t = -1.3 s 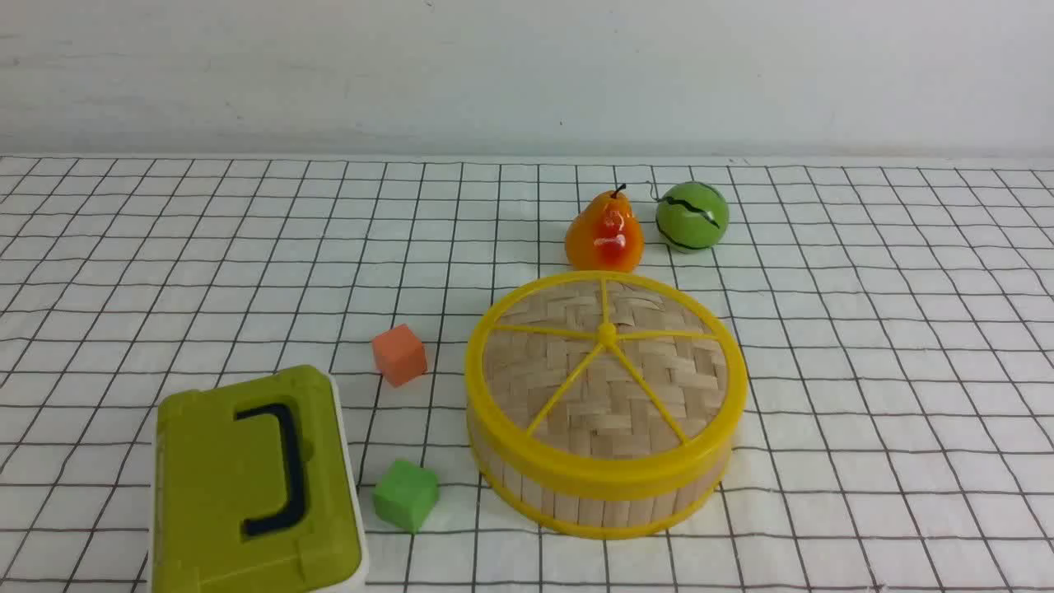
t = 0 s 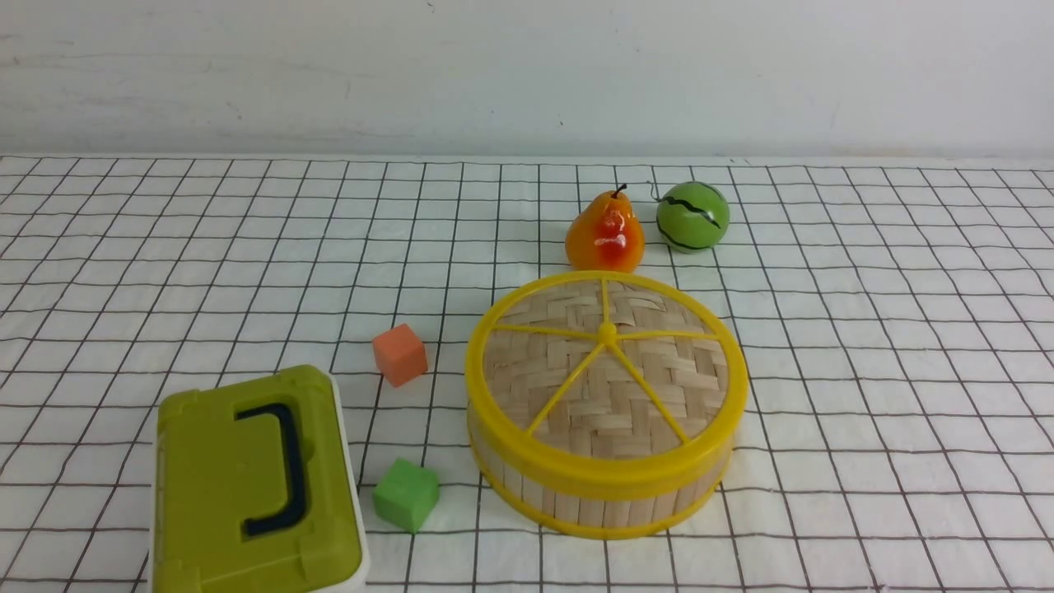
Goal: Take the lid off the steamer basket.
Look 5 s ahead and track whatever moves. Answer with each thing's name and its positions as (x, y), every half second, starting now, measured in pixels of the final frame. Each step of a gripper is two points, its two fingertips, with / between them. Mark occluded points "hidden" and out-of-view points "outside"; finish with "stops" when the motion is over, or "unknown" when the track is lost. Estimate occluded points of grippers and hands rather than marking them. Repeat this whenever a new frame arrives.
woven bamboo steamer lid with yellow rim: (606, 374) (606, 374) (606, 374) (606, 374) (606, 374) (606, 374) (606, 374) (666, 375) (815, 378) (924, 389) (882, 425)
robot's right gripper: outside outside outside outside (980, 349)/(981, 348) (725, 324)/(730, 317) (586, 333)/(625, 301) (598, 331)/(609, 323) (809, 220)/(824, 213) (917, 351)/(933, 347) (875, 383)/(901, 378)

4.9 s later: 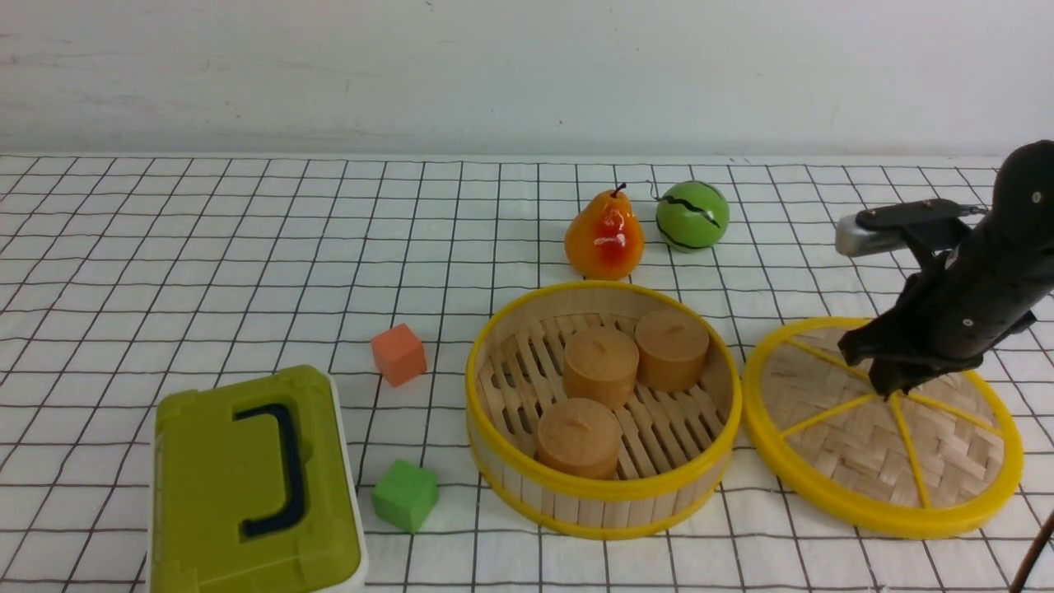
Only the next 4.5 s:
robot's right gripper: (878, 379)/(898, 376) (936, 321)/(963, 316) outside outside outside outside outside stops

